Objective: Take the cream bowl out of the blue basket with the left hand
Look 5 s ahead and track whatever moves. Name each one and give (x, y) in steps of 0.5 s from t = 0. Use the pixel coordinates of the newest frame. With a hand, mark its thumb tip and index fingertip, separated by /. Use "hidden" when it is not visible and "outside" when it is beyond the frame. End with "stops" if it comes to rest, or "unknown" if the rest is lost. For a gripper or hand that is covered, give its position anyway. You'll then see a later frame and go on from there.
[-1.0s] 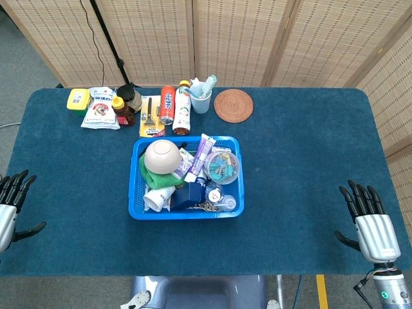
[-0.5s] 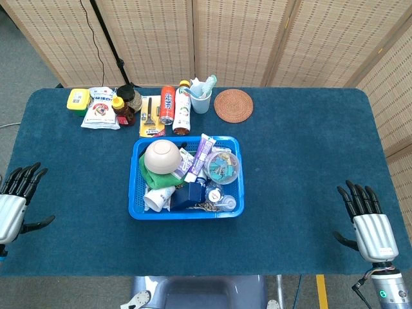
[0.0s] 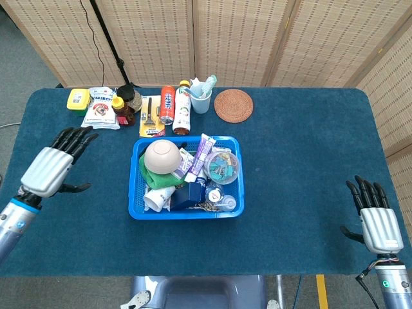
cream bowl: (162, 157) (162, 157) (162, 157) (162, 157) (161, 158) (152, 148) (95, 149) (91, 149) (102, 152) (107, 153) (107, 153)
left robot hand: (90, 185)/(98, 135) (135, 178)/(154, 133) (154, 171)/(170, 126) (164, 171)/(176, 129) (162, 172)/(174, 139) (152, 163)/(162, 133) (97, 164)/(102, 133) (94, 162)/(98, 135) (97, 162)/(102, 124) (108, 170)/(117, 123) (141, 189)/(158, 142)
right robot hand: (341, 227)/(347, 182) (345, 224)/(354, 178) (349, 221)/(359, 175) (352, 220)/(364, 174) (352, 220)/(364, 174) (350, 220)/(362, 174) (348, 223)/(357, 176) stops

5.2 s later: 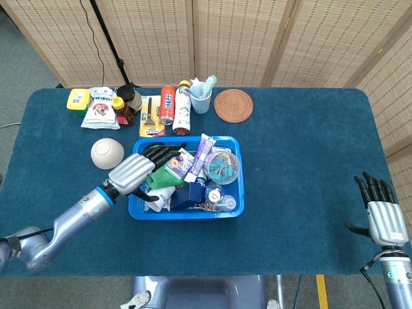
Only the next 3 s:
dark blue box: (187, 196) (187, 196) (187, 195) (186, 192) (167, 180) (127, 159) (76, 182)
left robot hand: (158, 198)/(180, 153) (177, 207)/(200, 164) (188, 207)/(205, 173) (188, 202)/(198, 178) (168, 190)/(176, 164) (129, 172)/(132, 144) (80, 192)/(84, 167)
right robot hand: (346, 223)/(355, 176) (346, 223)/(355, 176) (347, 223)/(355, 176) (347, 223)/(355, 176) (345, 224)/(354, 176) (341, 226)/(349, 178) (337, 229)/(341, 182)

